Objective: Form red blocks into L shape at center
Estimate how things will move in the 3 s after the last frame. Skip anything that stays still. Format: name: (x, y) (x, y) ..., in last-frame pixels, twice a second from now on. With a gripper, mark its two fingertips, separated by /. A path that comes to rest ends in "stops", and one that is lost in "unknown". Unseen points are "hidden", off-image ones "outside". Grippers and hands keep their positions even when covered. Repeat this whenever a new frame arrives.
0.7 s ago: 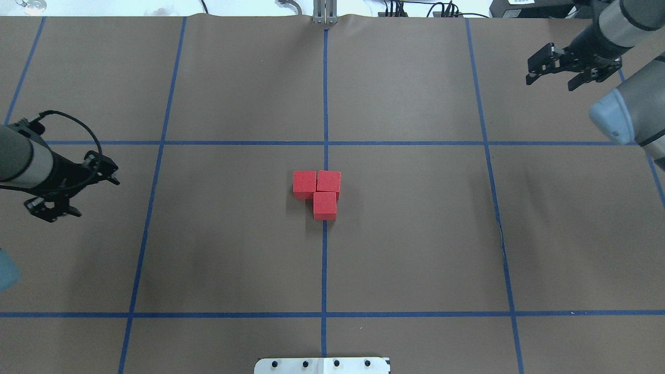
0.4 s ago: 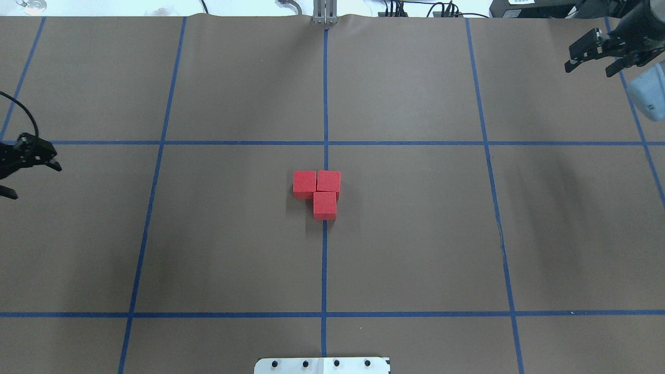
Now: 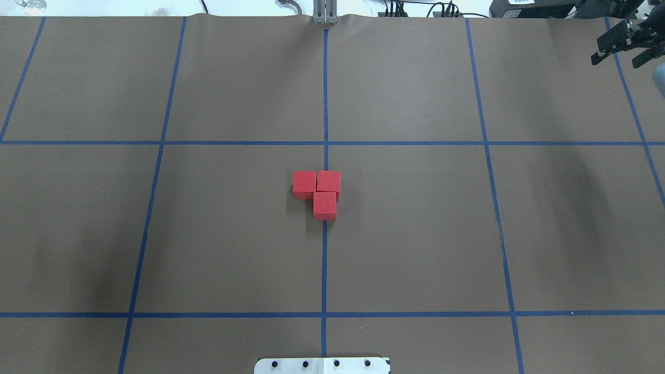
robot's right gripper: (594, 62)/(632, 64) (605, 62)/(642, 63) (612, 60)/(648, 61) (614, 55)/(649, 53) (613, 50)/(650, 47) stops

